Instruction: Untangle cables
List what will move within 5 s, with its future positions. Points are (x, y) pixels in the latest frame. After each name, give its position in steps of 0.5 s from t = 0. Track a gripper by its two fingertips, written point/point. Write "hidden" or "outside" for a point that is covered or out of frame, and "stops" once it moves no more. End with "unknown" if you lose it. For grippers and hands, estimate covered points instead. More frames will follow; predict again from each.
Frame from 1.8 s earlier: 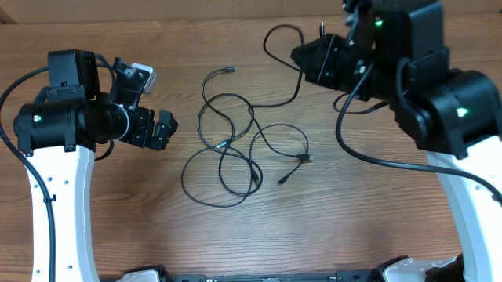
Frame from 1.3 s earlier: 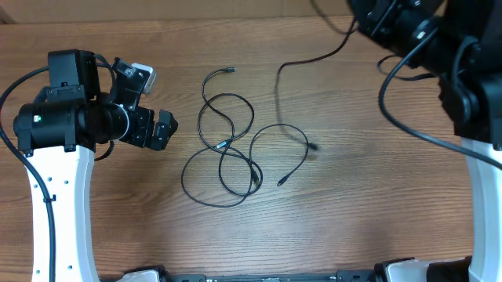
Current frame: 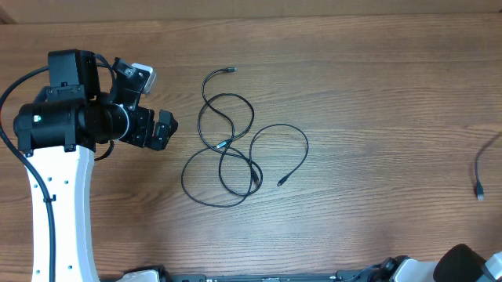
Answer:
black cable with black plug: (482, 161) (495, 221) (491, 193) (489, 177) (489, 173) (491, 178) stops
robot's right gripper: outside outside outside outside outside outside (491, 117)/outside (414, 97)/(437, 125) (334, 99)/(365, 112) (285, 107)/(317, 110) (258, 116)/(291, 111)

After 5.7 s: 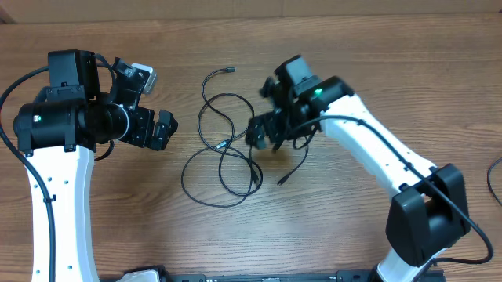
robot's right gripper: (249, 143)/(280, 133) (231, 184)/(258, 166) (218, 200)/(241, 178) (213, 199)/(237, 174) (218, 200)/(241, 175) (220, 202)/(242, 177) (221, 197)/(242, 169) (225, 198)/(245, 170) (223, 200)/(241, 172) (217, 201)/(231, 175) (220, 193)/(228, 178)

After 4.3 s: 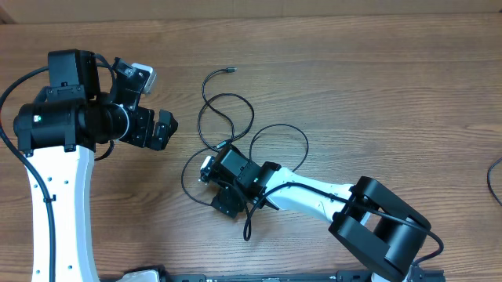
black cable with silver plugs: (227, 133) (227, 133) (228, 129) (229, 124) (234, 116) (264, 120) (283, 128) (287, 142) (287, 158) stops
thin black cable: (246, 167) (246, 167) (247, 165) (249, 163) (252, 161) (271, 163) (276, 173) (269, 171) (260, 157) stops
robot's right gripper: (218, 204)/(233, 176) (219, 196)/(230, 175) (220, 189)/(225, 181) (227, 182)/(227, 182) (261, 147)/(261, 147) (272, 92)/(272, 92) (293, 75)/(293, 75) (311, 45)/(312, 44) (305, 53)/(307, 52) (270, 132)/(309, 109) (276, 168)/(310, 148)

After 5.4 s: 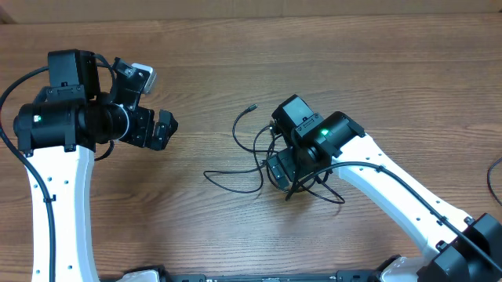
black cable with silver plugs: (287, 158) (287, 158) (286, 159) (284, 157) (286, 143) (293, 121) (301, 98) (306, 89) (293, 91) (274, 85) (260, 78)
robot's right gripper: (278, 174)/(313, 156) (276, 178)/(309, 161) (285, 191)/(305, 180) (293, 188)/(293, 188) (282, 102)/(282, 102) outside outside outside outside outside outside

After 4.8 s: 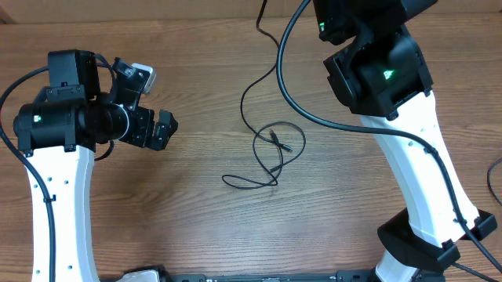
black cable with silver plugs: (264, 78) (260, 78) (259, 78) (258, 78) (225, 90) (290, 64) (376, 54) (428, 65) (438, 73) (438, 78) (440, 86)

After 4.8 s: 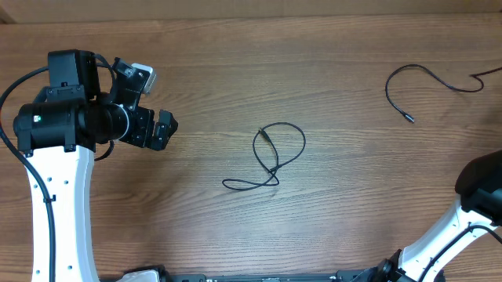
black cable with silver plugs: (439, 85) (441, 89) (446, 105) (450, 118) stops
robot's right gripper: outside outside outside outside (473, 76)/outside (419, 62)/(455, 72) (393, 51)/(428, 57) (378, 62)/(408, 70) (376, 73)/(396, 79) (385, 74)/(399, 79) (396, 77)/(400, 78)

